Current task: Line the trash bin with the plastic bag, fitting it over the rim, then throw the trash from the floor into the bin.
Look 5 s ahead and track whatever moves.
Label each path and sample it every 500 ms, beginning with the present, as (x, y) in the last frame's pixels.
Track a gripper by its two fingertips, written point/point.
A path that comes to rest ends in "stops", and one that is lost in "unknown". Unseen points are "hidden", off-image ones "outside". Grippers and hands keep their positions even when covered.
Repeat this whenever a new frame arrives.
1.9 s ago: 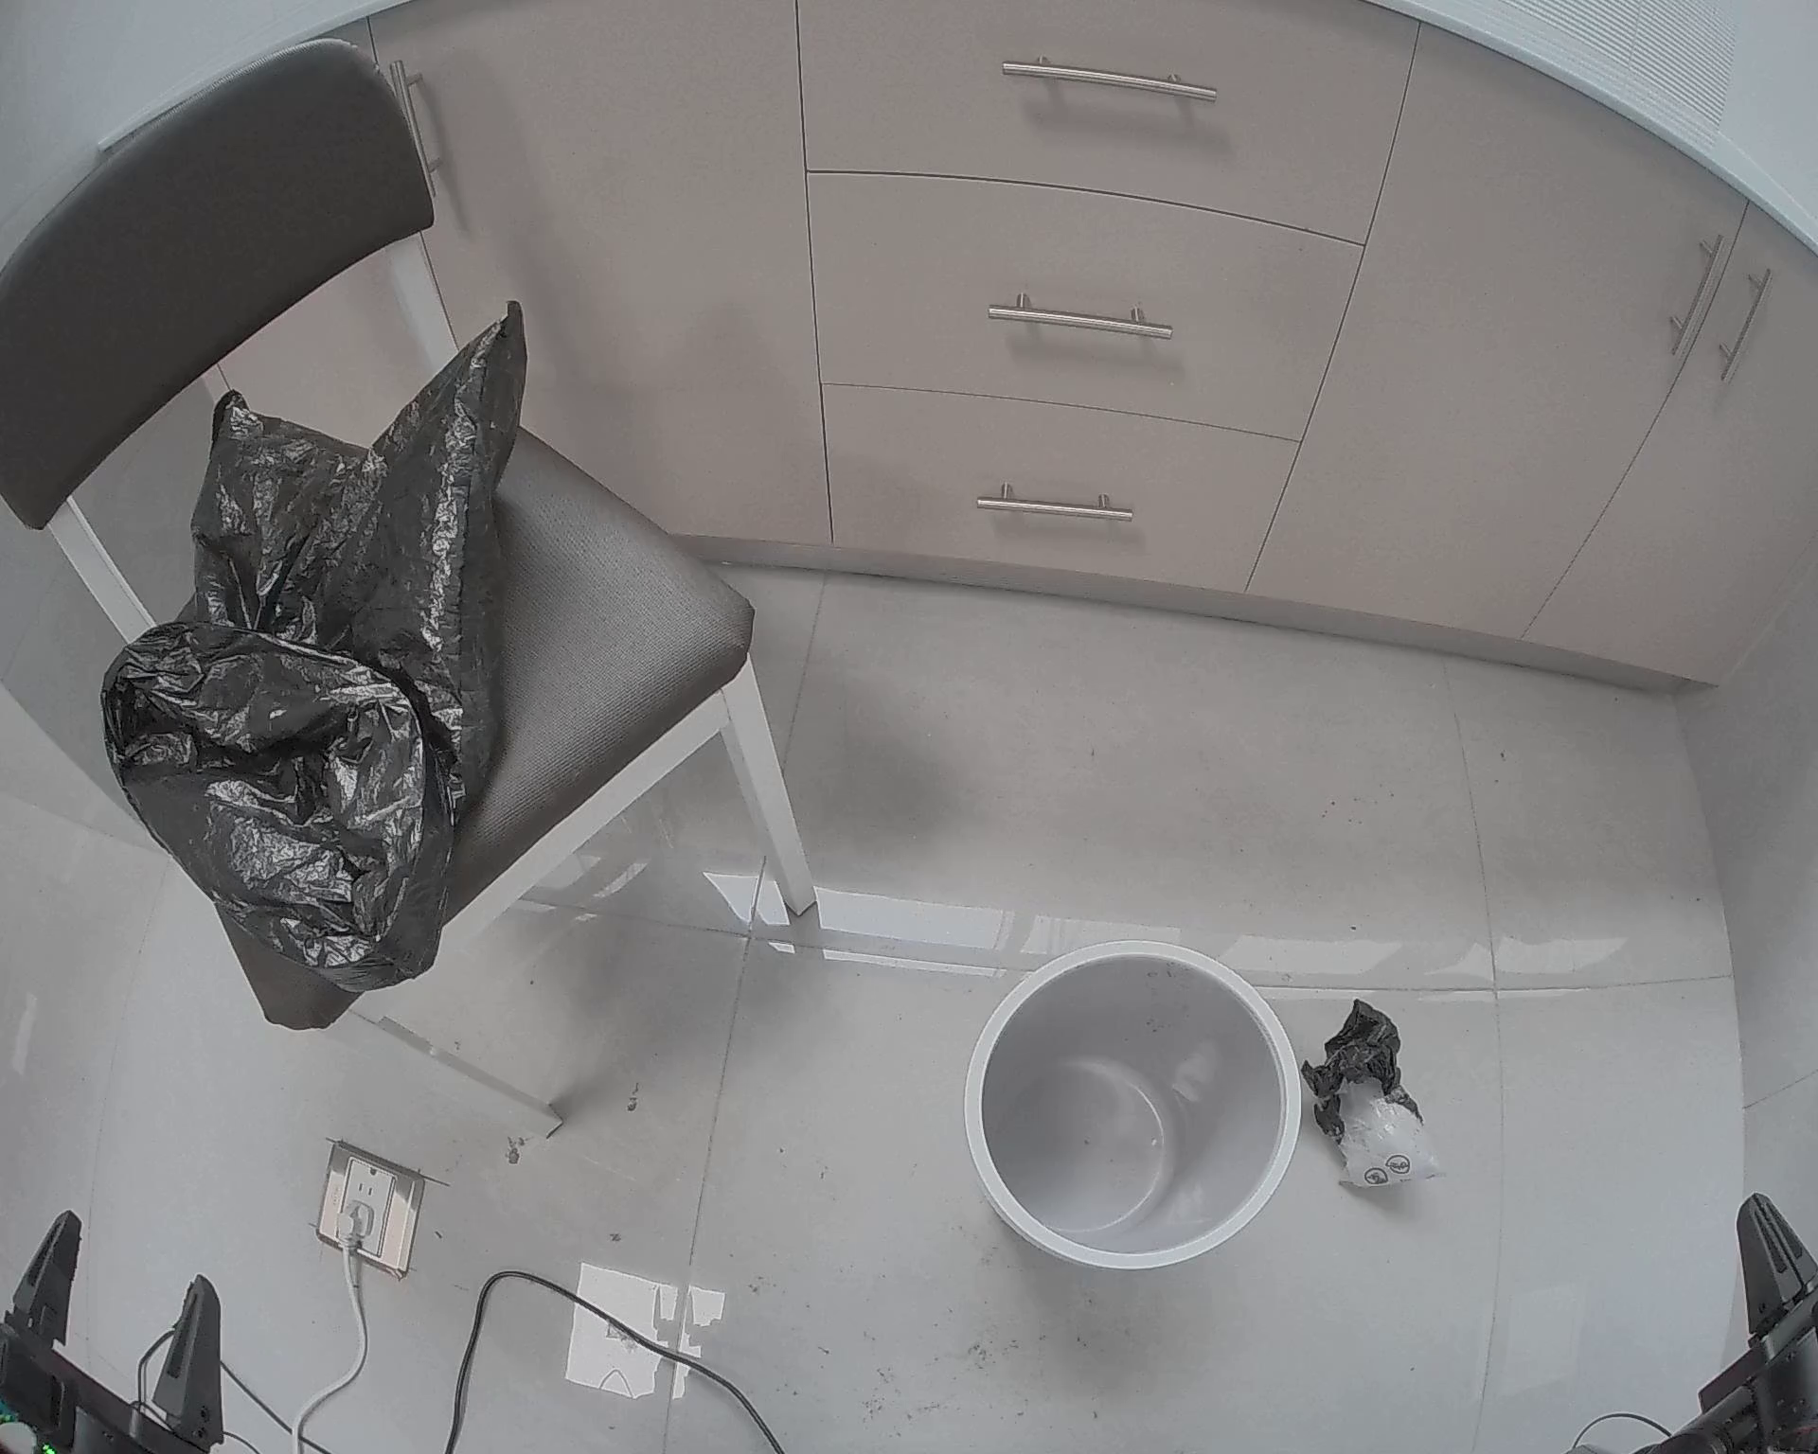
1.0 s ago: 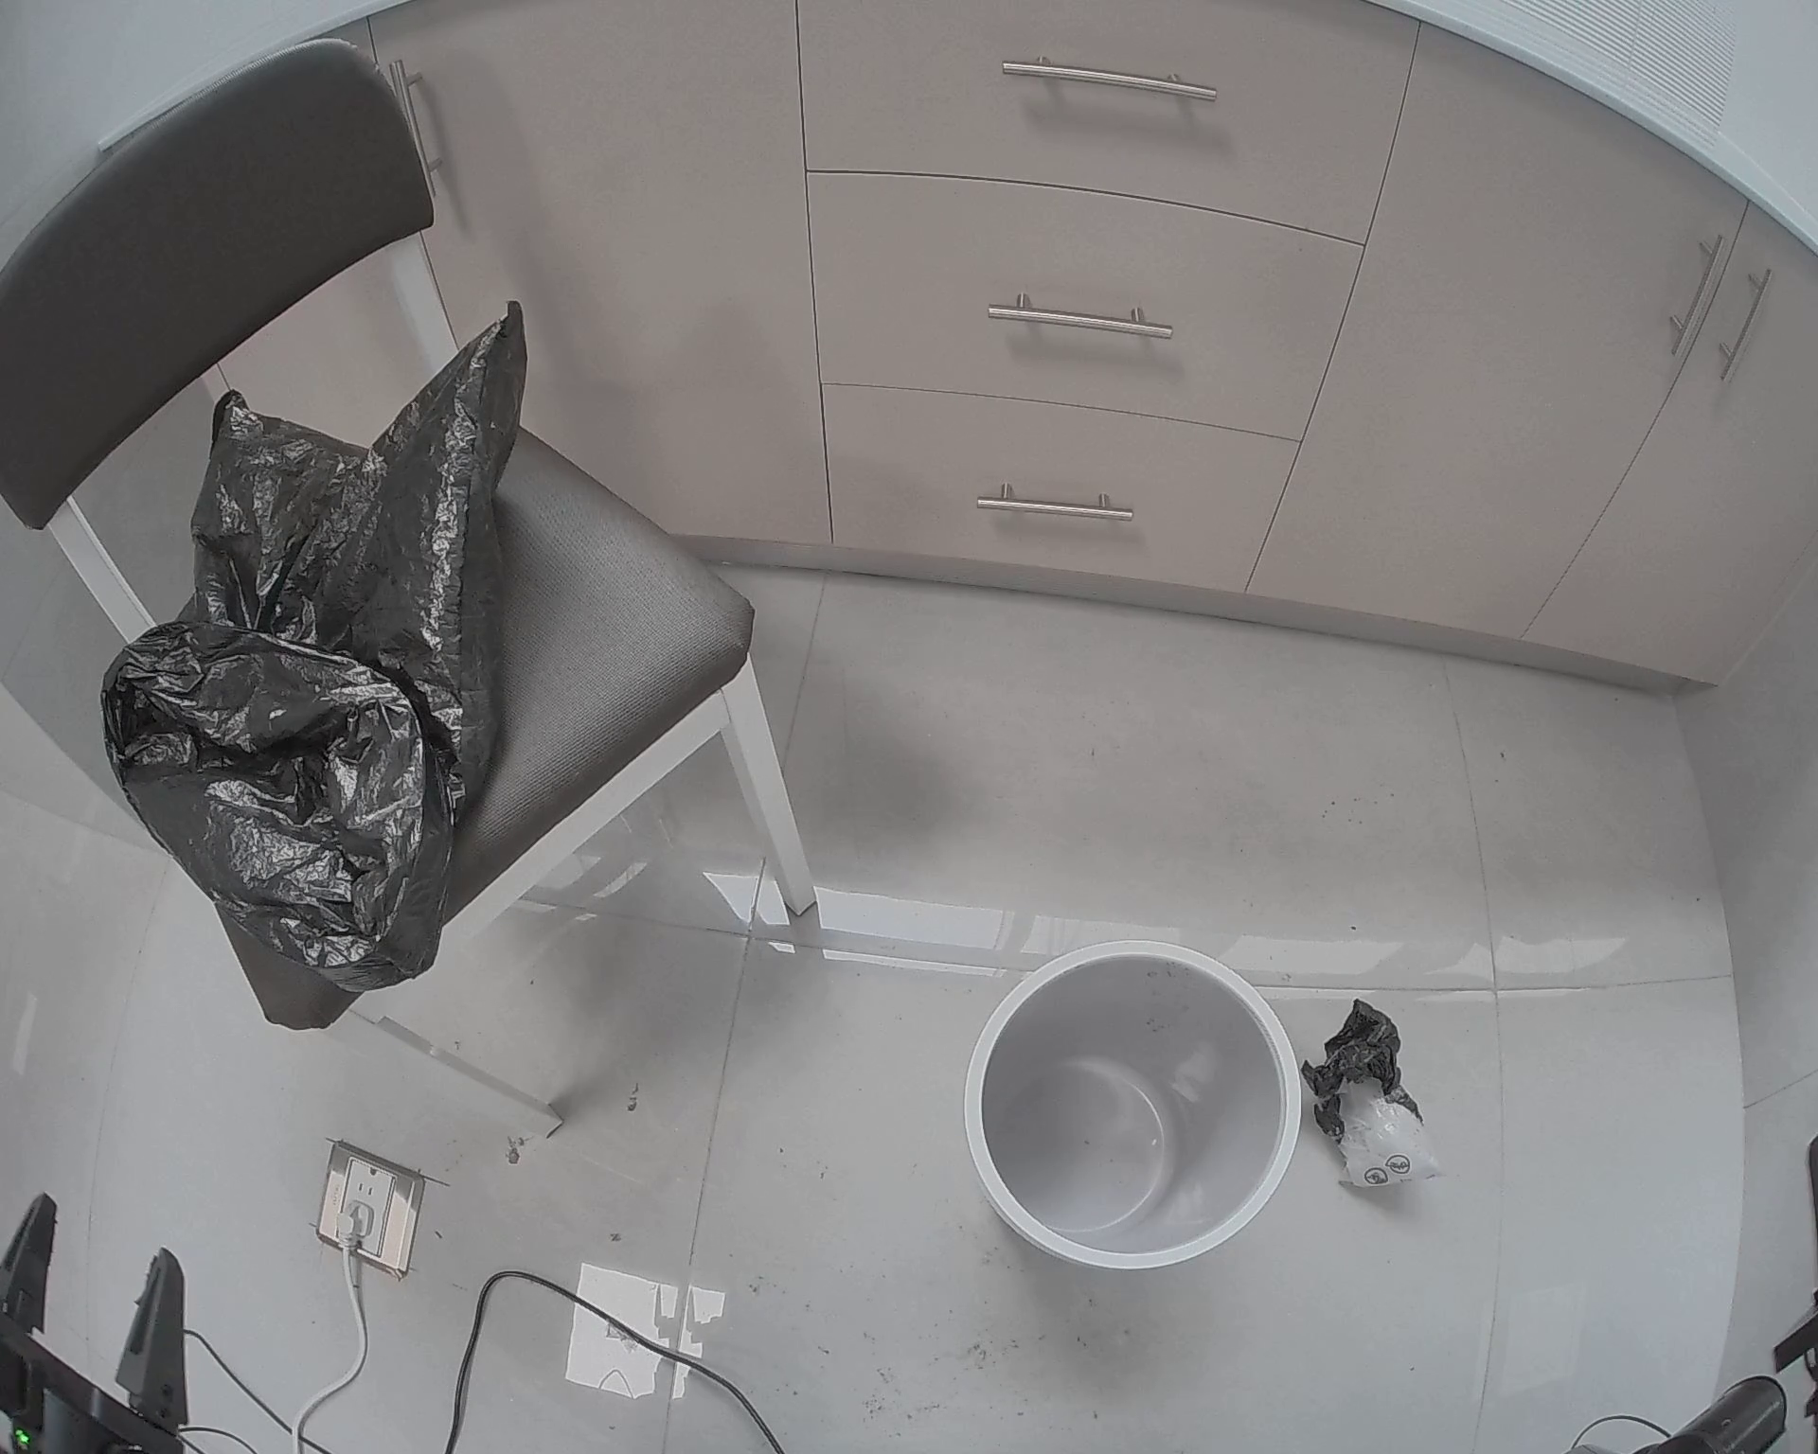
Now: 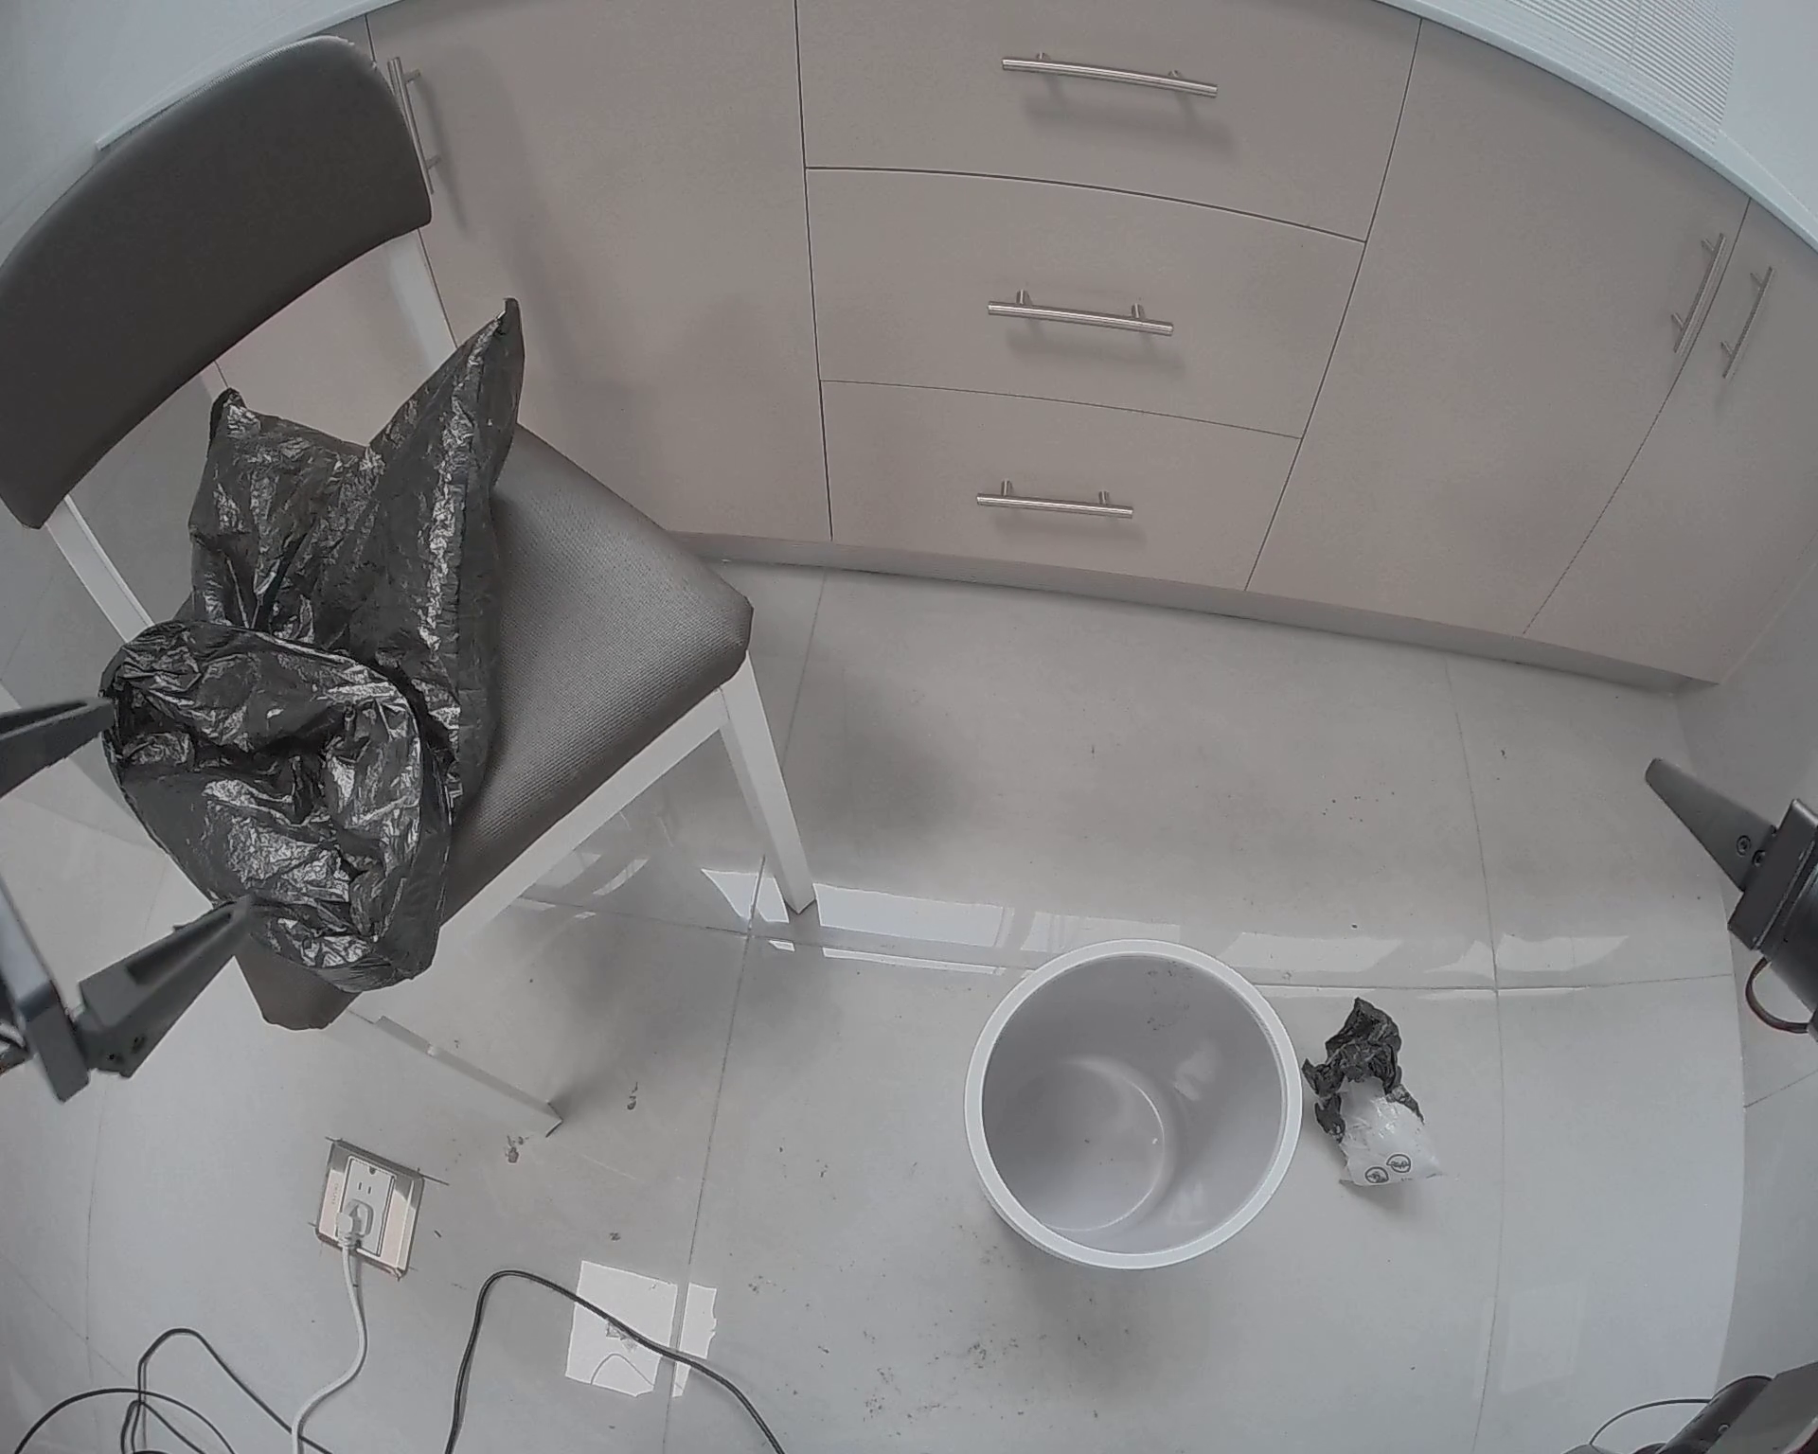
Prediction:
black plastic bag: (327, 659) (327, 659) (327, 659) (330, 658) (337, 656) (344, 654) (352, 645) (362, 630) (360, 626) (315, 659) (329, 662)
robot's left gripper: (113, 718)/(242, 905) (152, 546)/(228, 728) (227, 560)/(290, 727) (264, 653)/(324, 817) (320, 643)/(383, 796) (351, 649)/(411, 804) (403, 721)/(405, 728) (432, 689)/(436, 694) (380, 576)/(386, 575) (326, 653)/(332, 650) (292, 689)/(429, 659)
robot's right gripper: (1654, 766)/(1656, 768) (1629, 789)/(1632, 790) (1626, 794)/(1628, 795) (1616, 804)/(1619, 806) (1606, 805)/(1609, 807) (1599, 811)/(1602, 814) (1598, 812)/(1601, 814) (1598, 812)/(1601, 814) (1594, 818)/(1597, 820) (1575, 851)/(1578, 852) (1566, 856)/(1569, 858)

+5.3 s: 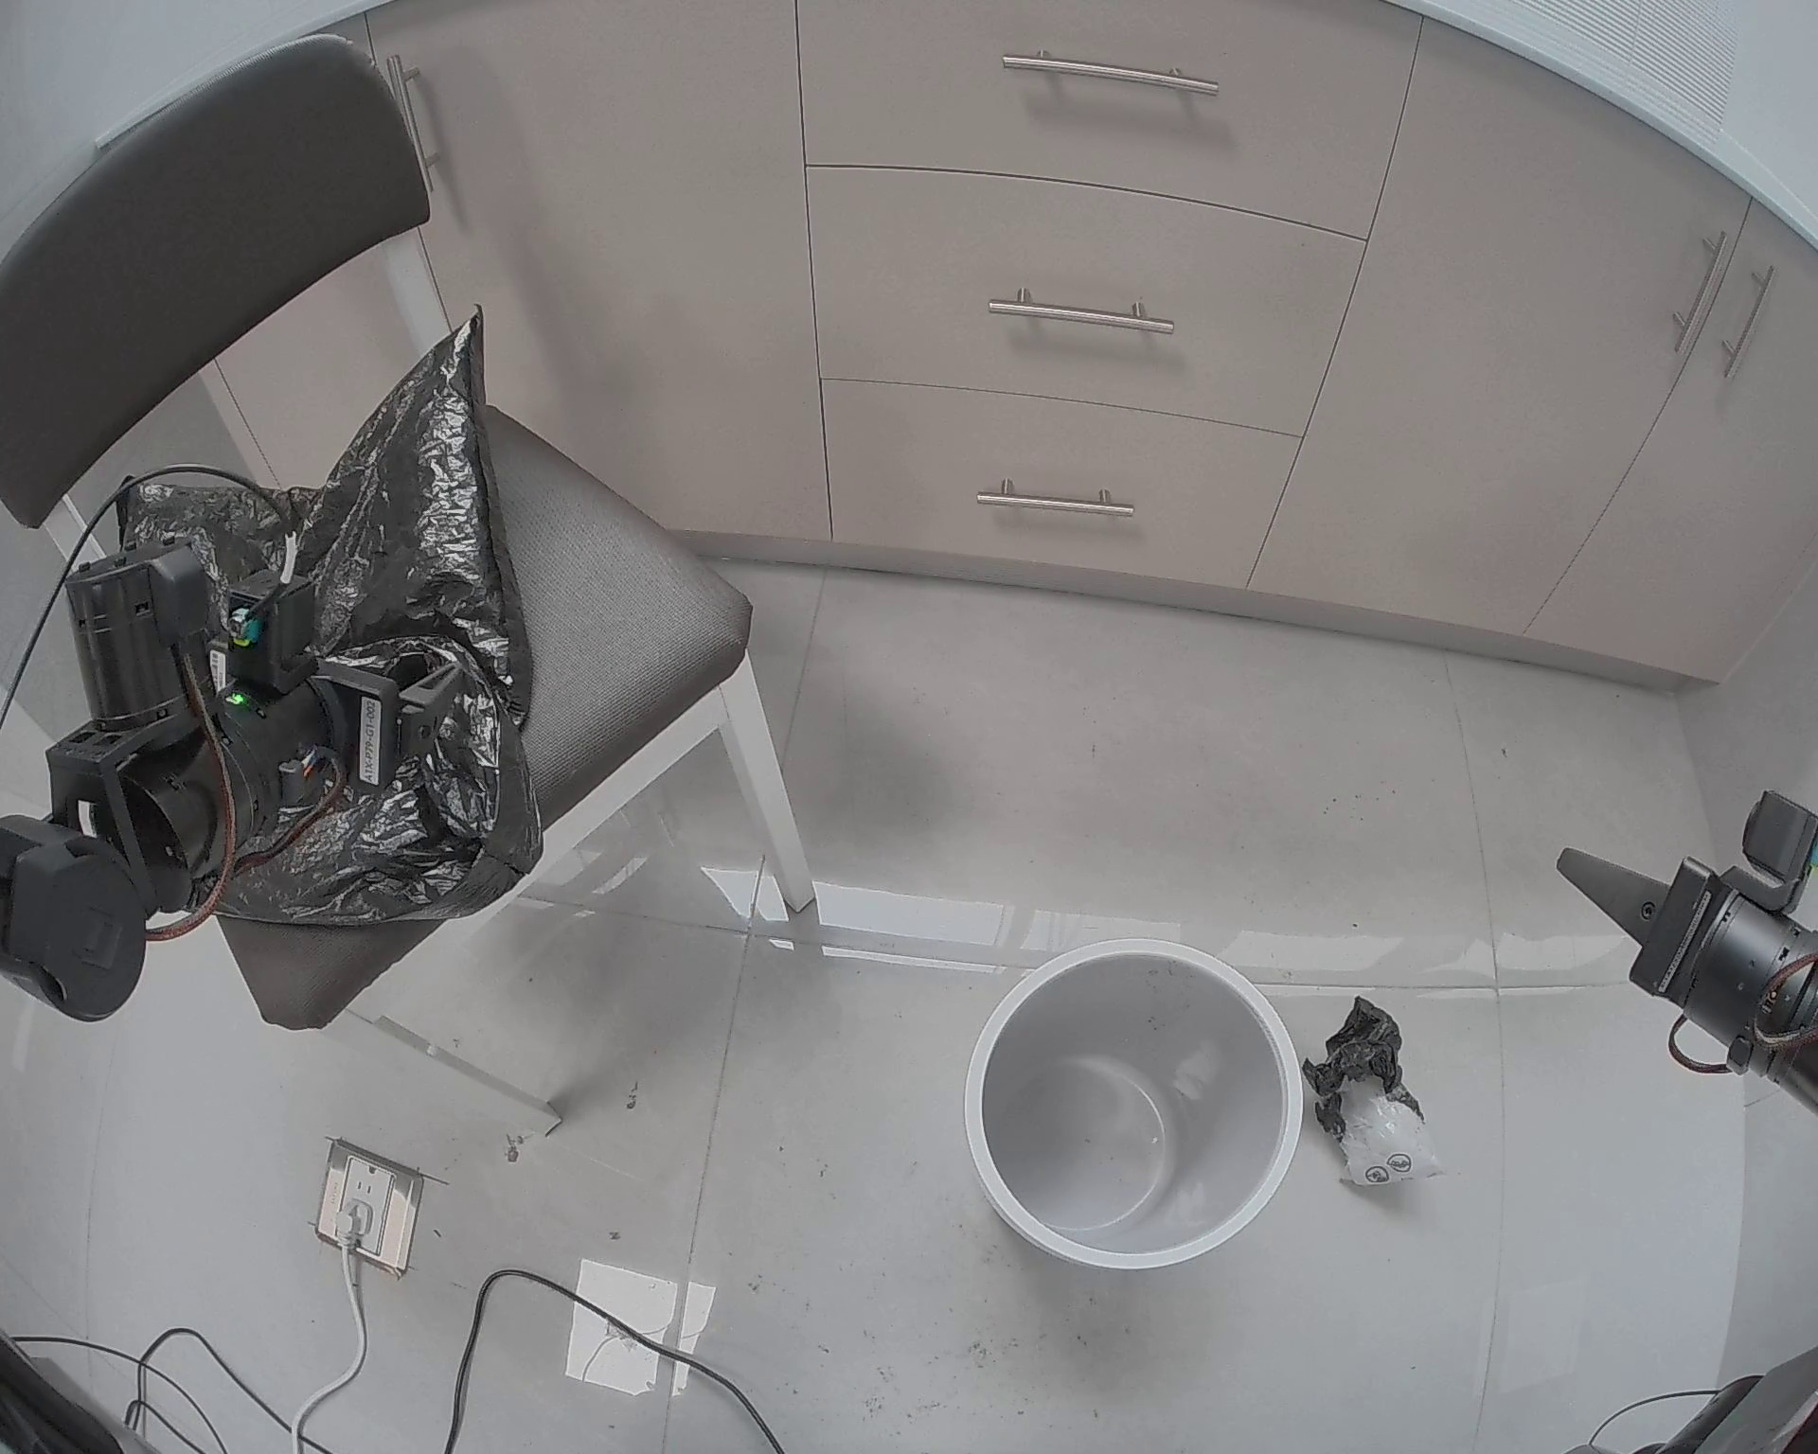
black plastic bag: (338, 664) (338, 664) (338, 664) (343, 660) (346, 652) (336, 650) (327, 649) (426, 655) (689, 672) (884, 703) (919, 710)
robot's left gripper: (311, 634)/(452, 676) (307, 557)/(425, 659) (325, 601)/(423, 733) (369, 580)/(460, 706) (405, 590)/(482, 694) (443, 652)/(450, 659) (407, 542)/(415, 542) (385, 641)/(392, 632) (606, 531)/(610, 515) (847, 517)/(854, 499) (879, 567)/(887, 551)
robot's right gripper: (1566, 855)/(1568, 857) (1564, 854)/(1568, 855) (1563, 855)/(1567, 857) (1561, 857)/(1564, 859) (1551, 862)/(1555, 864) (1553, 860)/(1556, 862) (1556, 856)/(1559, 857) (1551, 854)/(1554, 856) (1481, 948)/(1484, 948) (1314, 1232)/(1401, 1108) (1074, 1154)/(1206, 1021)

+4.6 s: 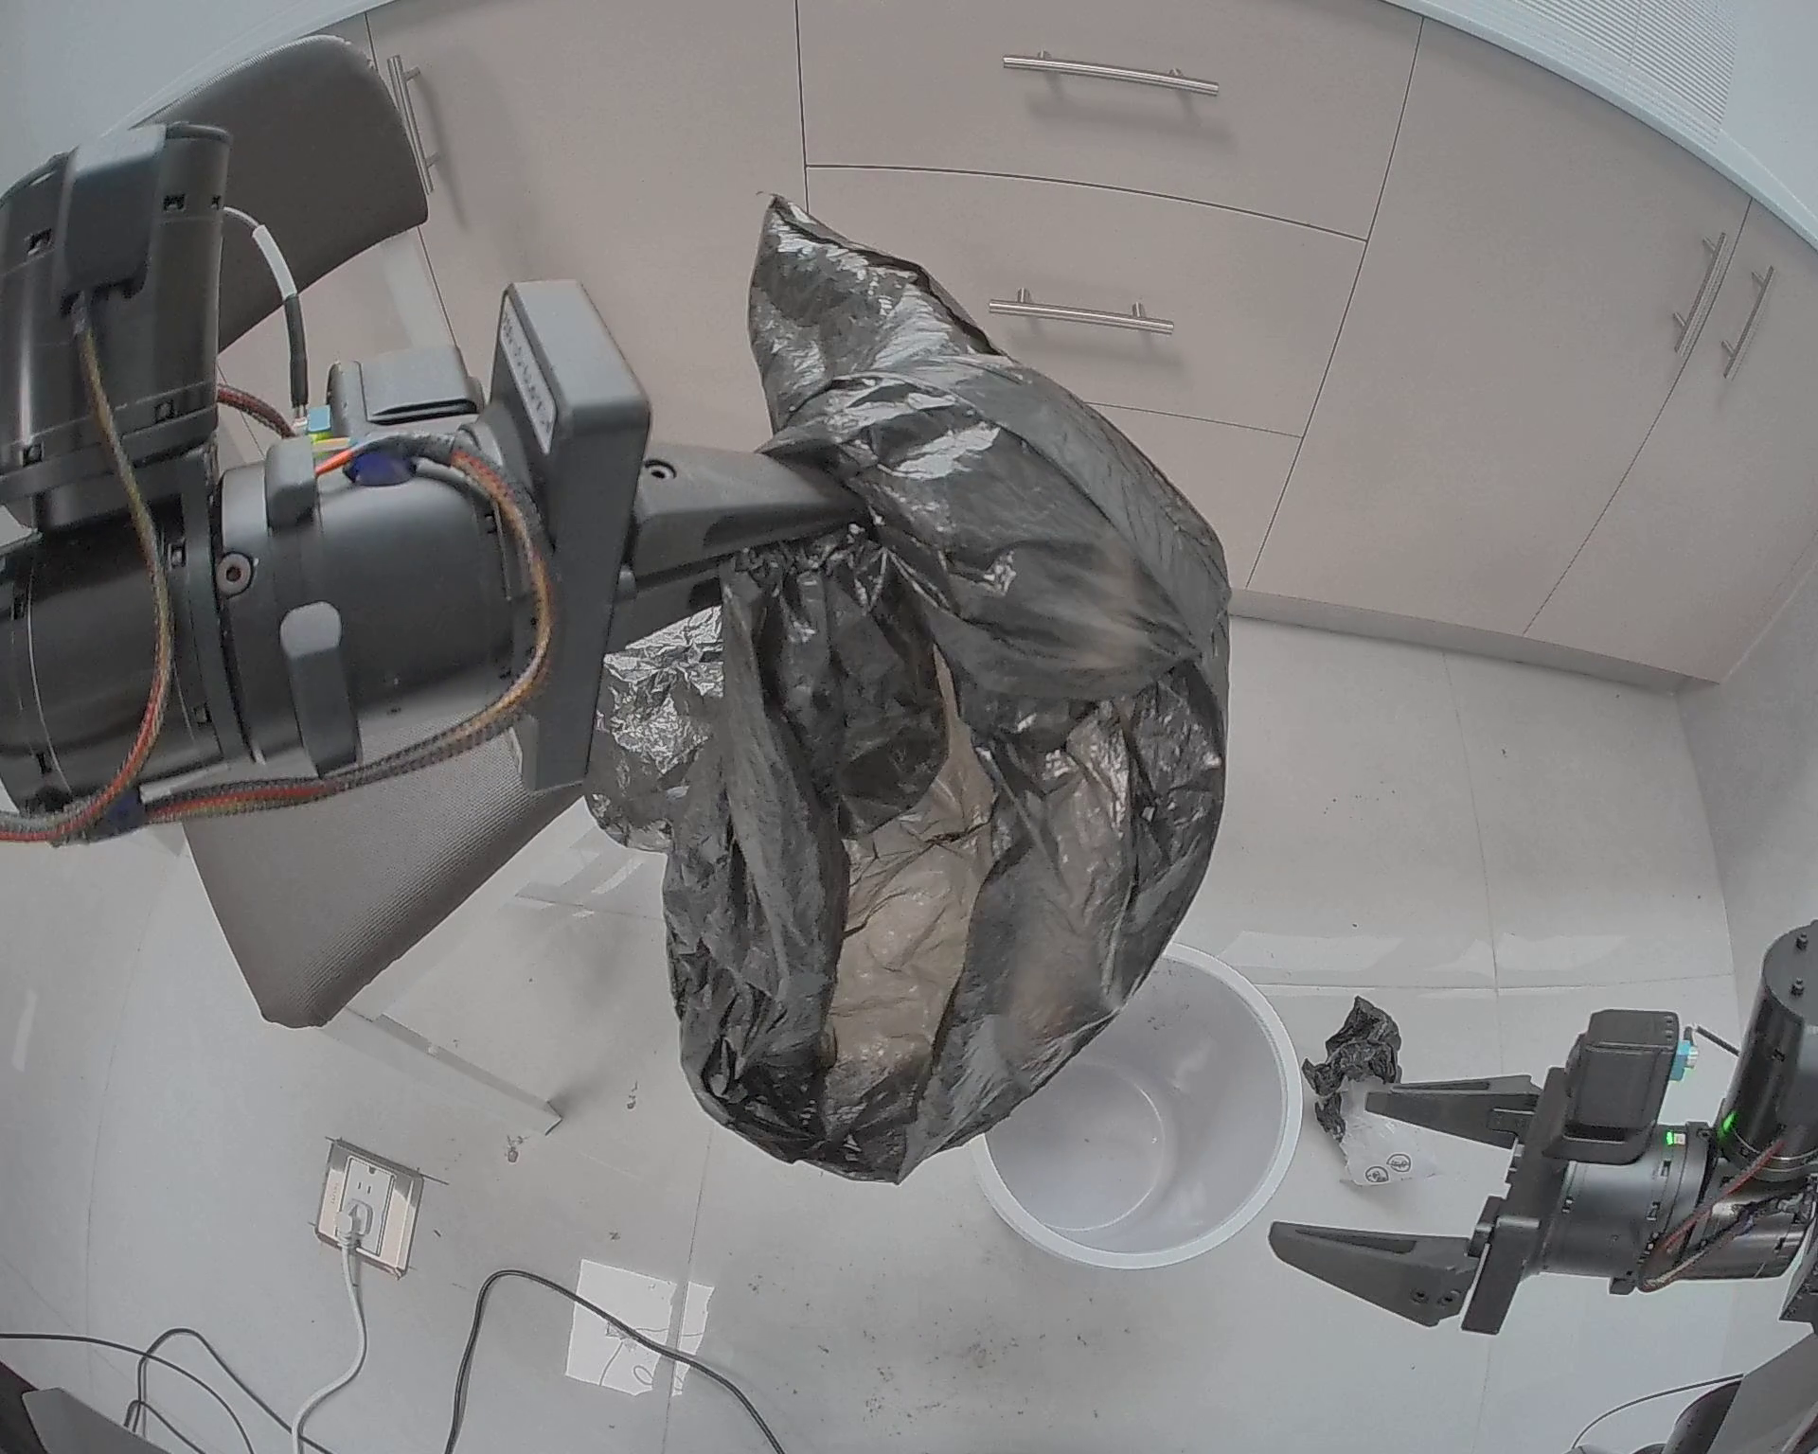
black plastic bag: (920, 710) (918, 710) (911, 676) (928, 660) (1062, 747) (1259, 883) (1368, 956) (1323, 951) (1263, 977) (1189, 1040) (1139, 1087)
robot's left gripper: (866, 526)/(874, 509) (880, 571)/(888, 554) (851, 570)/(858, 553) (866, 697)/(876, 683) (1126, 860)/(1141, 852) (1295, 970)/(1312, 964) (1304, 988)/(1320, 984) (1266, 1014)/(1280, 1011) (1165, 993)/(1176, 989) (1099, 1044)/(1109, 1042) (1076, 1169)/(1086, 1169)
robot's right gripper: (1278, 1225)/(1371, 1096) (1022, 1118)/(1166, 990) (948, 967)/(1090, 884) (1132, 848)/(1139, 845) (1443, 796)/(1447, 795) (1591, 887)/(1593, 885) (1623, 885)/(1626, 882) (1579, 862)/(1583, 859) (1451, 898)/(1456, 895) (1394, 1023)/(1399, 1019) (1410, 1122)/(1415, 1118)

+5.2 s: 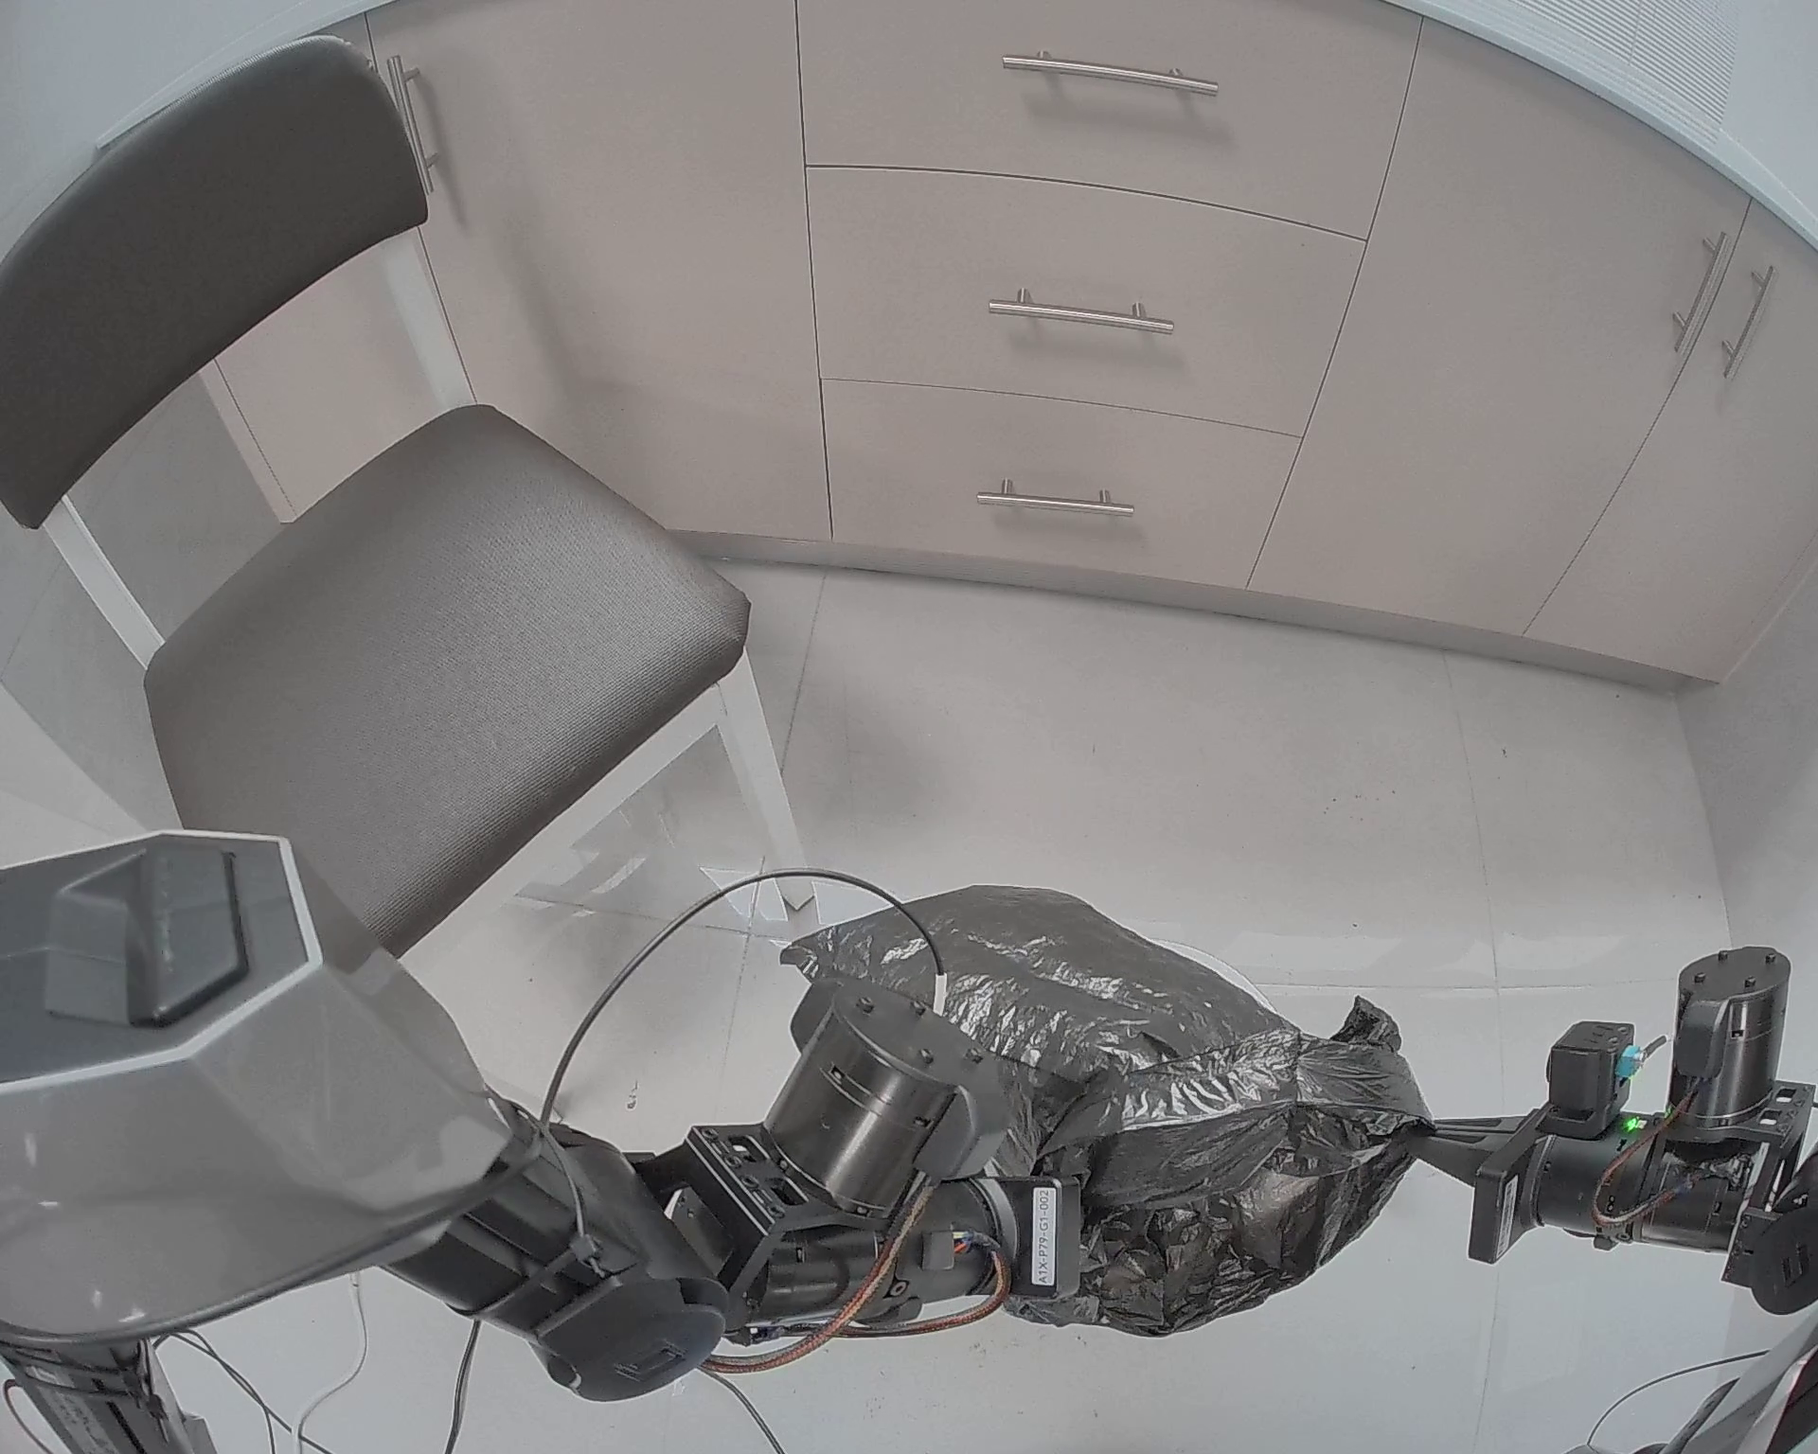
robot's left gripper: (1067, 1220)/(1077, 1220) (1072, 1246)/(1082, 1247) (1063, 1265)/(1072, 1266) (1050, 1286)/(1059, 1287) stops
robot's right gripper: (1412, 1132)/(1417, 1129) (1398, 1104)/(1403, 1100) (1377, 1120)/(1382, 1117) (1349, 1133)/(1401, 1108) (1321, 1157)/(1432, 1098) (1248, 901)/(1373, 863) (1005, 867)/(1141, 821) (911, 1013)/(1042, 948) (912, 1064)/(1040, 984) (943, 1066)/(1071, 983) (1006, 1086)/(1134, 1010)

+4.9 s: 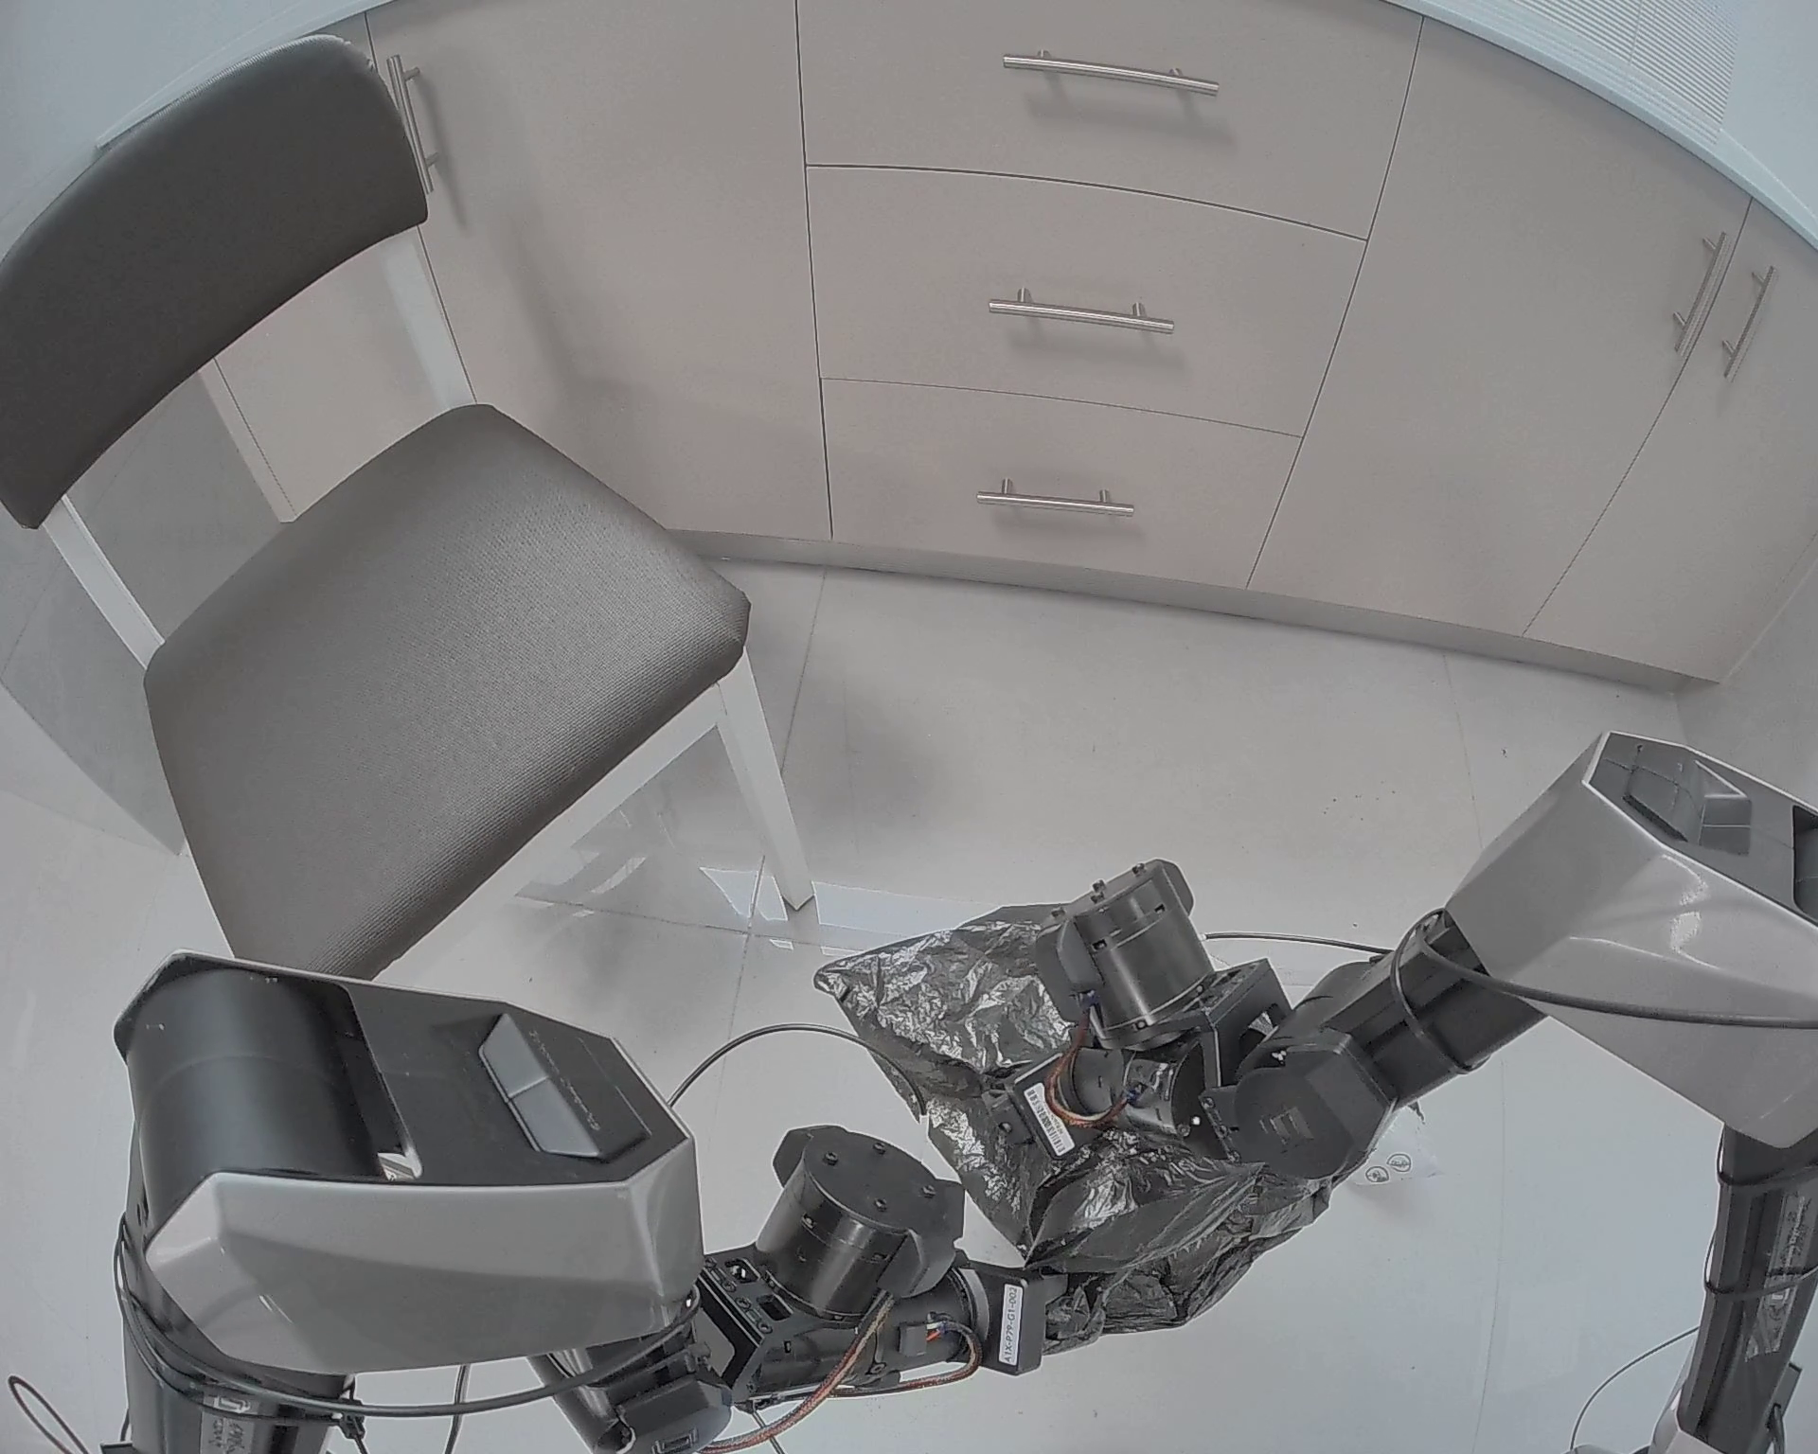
black plastic bag: (1108, 1116) (1142, 1108) (1145, 1127) (1150, 1147) stops
robot's right gripper: (996, 1093)/(1123, 1013) (1066, 1049)/(1191, 988) (1062, 1087)/(1181, 1031) (1061, 1096)/(1177, 1046) (1069, 1097)/(1182, 1051) (1084, 1096)/(1202, 1049) (1097, 1059)/(1221, 1020) (1055, 1008)/(1178, 978) (1077, 1071)/(1197, 1038) (1080, 1069)/(1196, 1040) (1068, 1060)/(1181, 1034)

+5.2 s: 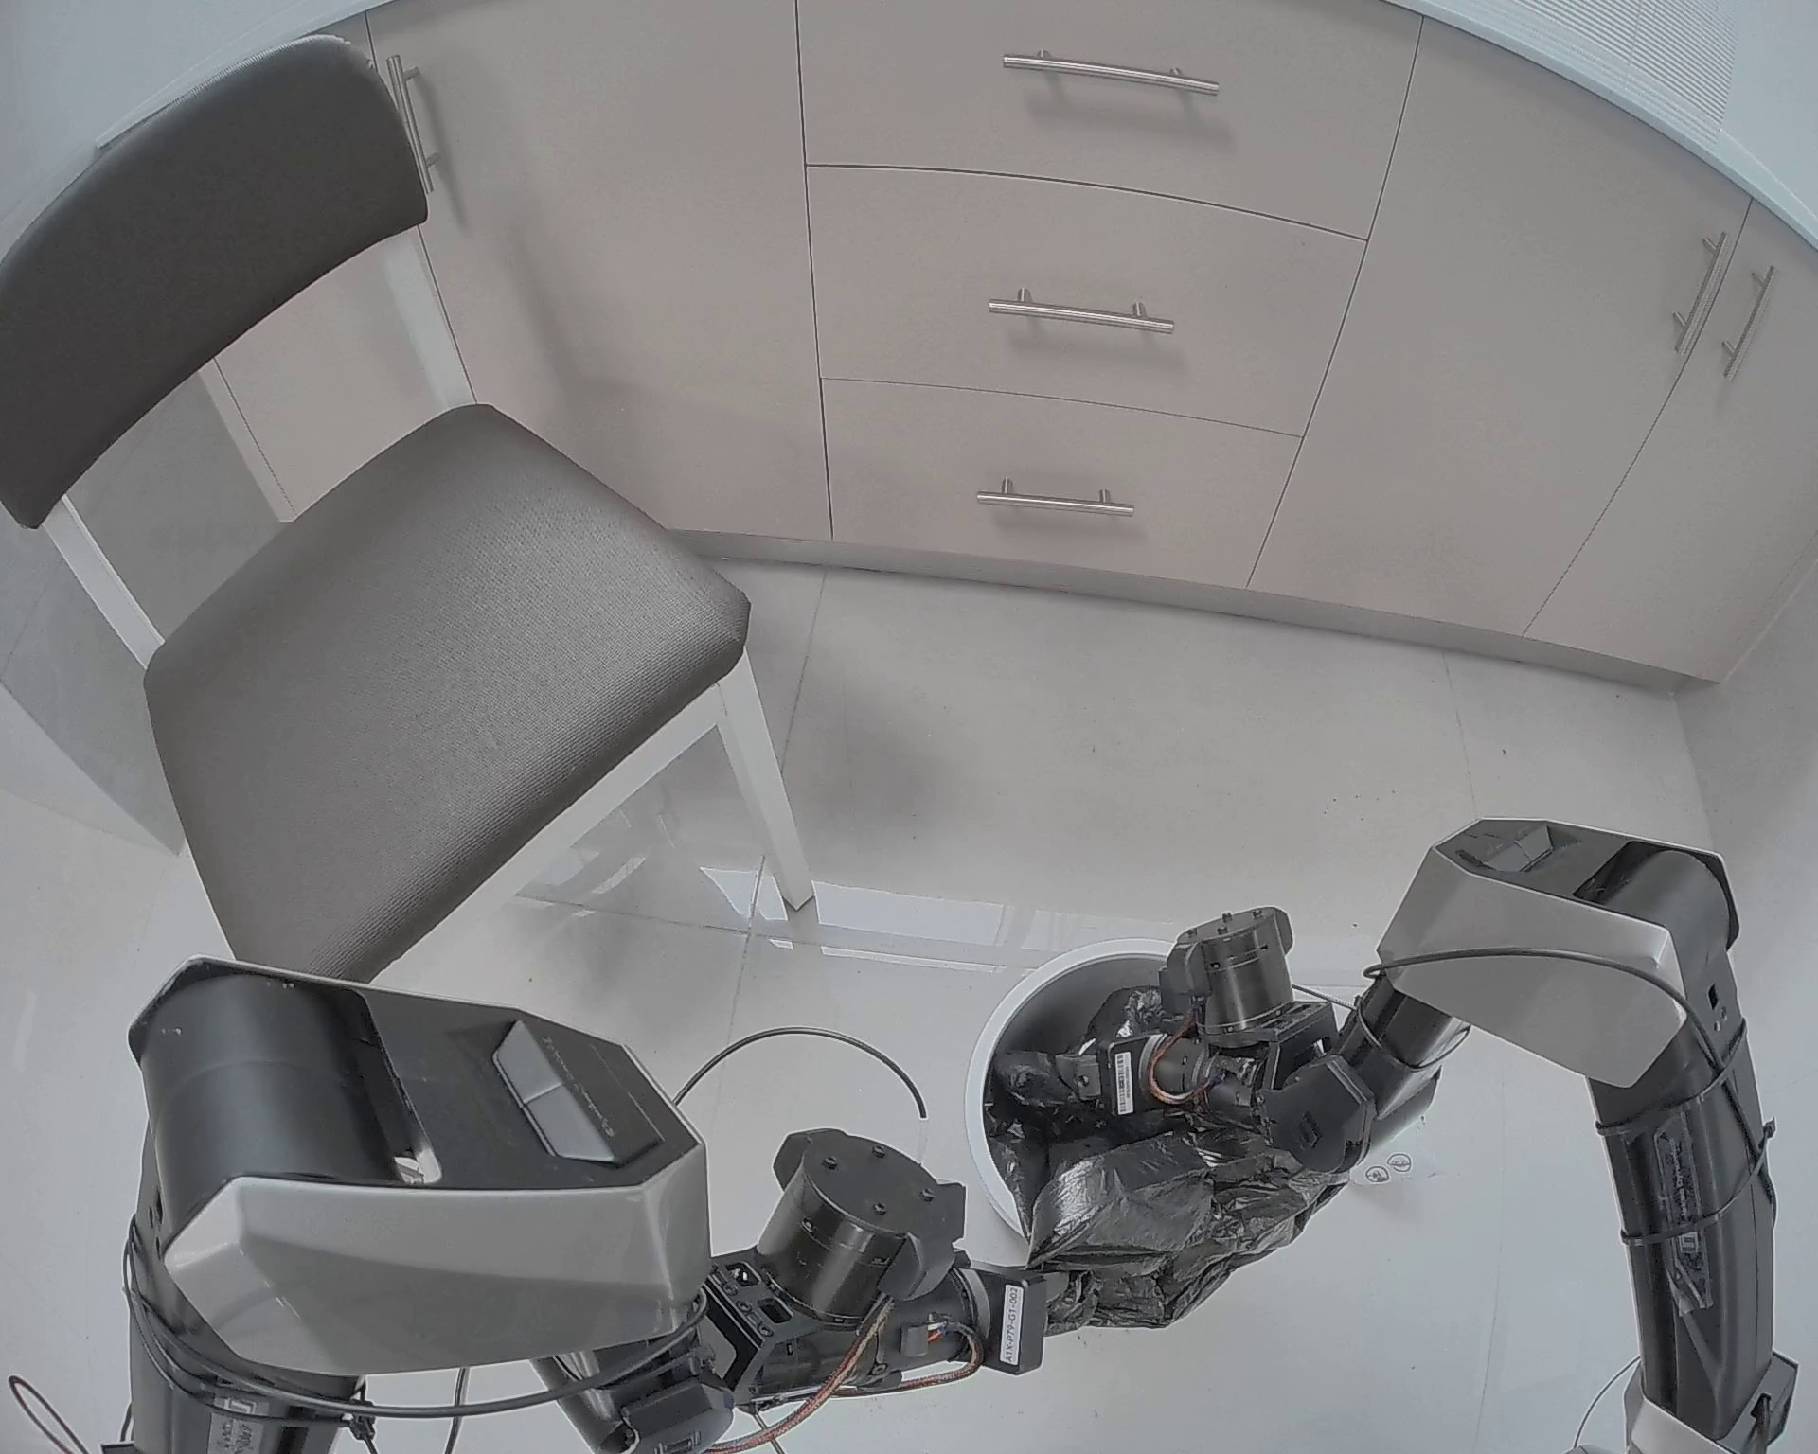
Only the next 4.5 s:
black plastic bag: (1159, 1156) (1158, 1157) (1156, 1161) (1150, 1150) (1145, 1139) (1138, 1141) (1135, 1139) (1128, 1138) (1130, 1134) (1143, 1123)
robot's left gripper: (1054, 1281)/(1063, 1282) (1062, 1263)/(1071, 1264) (1029, 1157)/(1038, 1156) (997, 1072)/(1006, 1070) (996, 1025)/(1005, 1023) stops
robot's right gripper: (1067, 1061)/(1180, 1036) (1135, 1042)/(1257, 1009) (1248, 1123)/(1371, 1060) (1235, 1173)/(1355, 1106) (1228, 1105)/(1350, 1046) (1205, 1111)/(1331, 1043) (1211, 1071)/(1333, 1016) (1182, 1106)/(1304, 1045) (1223, 1061)/(1319, 1022) (1270, 1005)/(1277, 1003)

